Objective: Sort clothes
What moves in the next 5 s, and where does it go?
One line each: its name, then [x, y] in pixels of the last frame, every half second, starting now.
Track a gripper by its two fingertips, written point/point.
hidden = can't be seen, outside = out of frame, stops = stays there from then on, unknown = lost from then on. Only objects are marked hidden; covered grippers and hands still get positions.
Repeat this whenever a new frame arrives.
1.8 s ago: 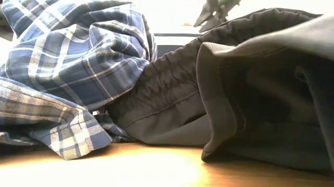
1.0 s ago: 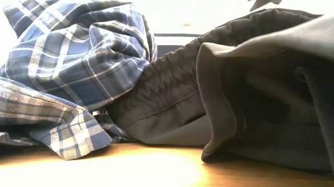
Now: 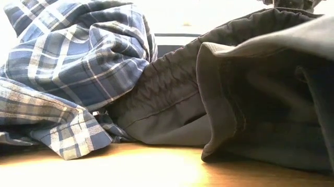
blue plaid shirt: [73, 78] [78, 79] [73, 69] [66, 64] [103, 67] [128, 71] [129, 75] [127, 78] [125, 81] stops
robot's left gripper: [101, 34]/[99, 23] [131, 29]/[131, 26] outside outside outside outside [181, 55]/[183, 54] [180, 94]/[185, 93] [175, 63]/[180, 61] [162, 2]/[167, 0] outside

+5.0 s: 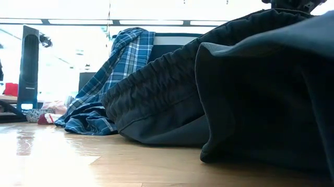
blue plaid shirt: [125, 81] [125, 81] [127, 81] [129, 81] [143, 66] [160, 50] [166, 52] [165, 59] [166, 63] stops
robot's left gripper: outside [104, 53]/[108, 52] [111, 93]/[114, 88] [122, 106]/[125, 100] [152, 48]/[152, 48] outside outside [171, 56]/[171, 56] [171, 99]/[175, 97] [172, 65]/[176, 62] [166, 24]/[168, 20]

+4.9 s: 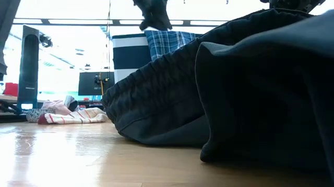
blue plaid shirt: [166, 63] [166, 63] [166, 63] [166, 63] [170, 62] [174, 57] [166, 62] stops
navy and white striped basket: [162, 76] [162, 76] [162, 76] [162, 76] [166, 75] [169, 73] [161, 75] stops
robot's left gripper: [168, 32]/[171, 28] [147, 24]/[149, 19] [146, 51]/[149, 44] [154, 61]/[158, 54] [179, 41]/[182, 33] [194, 7]/[198, 1] [178, 28]/[182, 26] [174, 32]/[176, 29] [171, 34]/[172, 31] [174, 26]/[174, 24] [171, 30]/[171, 28]
robot's right gripper: [255, 39]/[257, 46] [256, 39]/[258, 46] [255, 39]/[257, 46] [255, 46]/[257, 51] stops

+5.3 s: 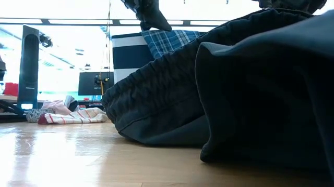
robot's left gripper: [170, 31]/[170, 31] [172, 20]/[173, 20] [168, 20]/[168, 20] [159, 29]/[162, 27] [135, 15]/[137, 12] [102, 52]/[107, 50] [95, 86]/[100, 86] [93, 104]/[99, 104] [97, 116]/[102, 116] [101, 111]/[101, 111] [98, 69]/[98, 69]

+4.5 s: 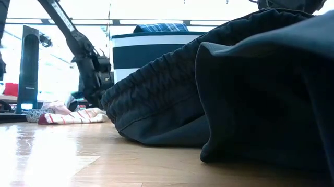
pink sock: hidden hidden [124, 26] [164, 27] hidden hidden hidden hidden hidden hidden hidden
robot's left gripper: [101, 111]/[101, 111] [98, 69]/[98, 69] [119, 6]/[119, 6] outside [183, 28]/[184, 24] [175, 15]/[177, 9] outside [94, 42]/[97, 39] [74, 79]/[79, 79] [69, 91]/[74, 92] [71, 95]/[74, 96]
robot's right gripper: [253, 48]/[257, 53] [254, 49]/[257, 54] [254, 48]/[257, 53] [254, 49]/[257, 53] [254, 49]/[257, 54] [258, 48]/[259, 55] [260, 68]/[261, 71] [256, 74]/[258, 77] stops

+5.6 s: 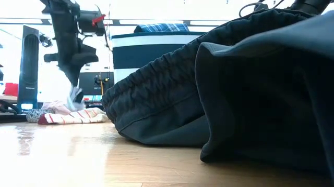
white sock with dark patch: [75, 100] [92, 57] [135, 28] [158, 29] hidden hidden hidden hidden hidden hidden hidden
robot's left gripper: [76, 85]/[76, 85] [97, 39]/[97, 39] [136, 2]/[136, 2] [164, 26]/[164, 25] [167, 36]/[169, 30] [121, 18]/[124, 15] [75, 58]/[79, 55] [64, 84]/[69, 83] [62, 95]/[65, 96] [58, 104]/[61, 106] [60, 106]/[60, 106]
robot's right gripper: [255, 73]/[257, 77] [254, 73]/[256, 76] [251, 70]/[252, 74] [251, 70]/[252, 74] [252, 70]/[253, 74] [252, 71]/[253, 74] [251, 70]/[252, 74] [249, 68]/[250, 72] stops

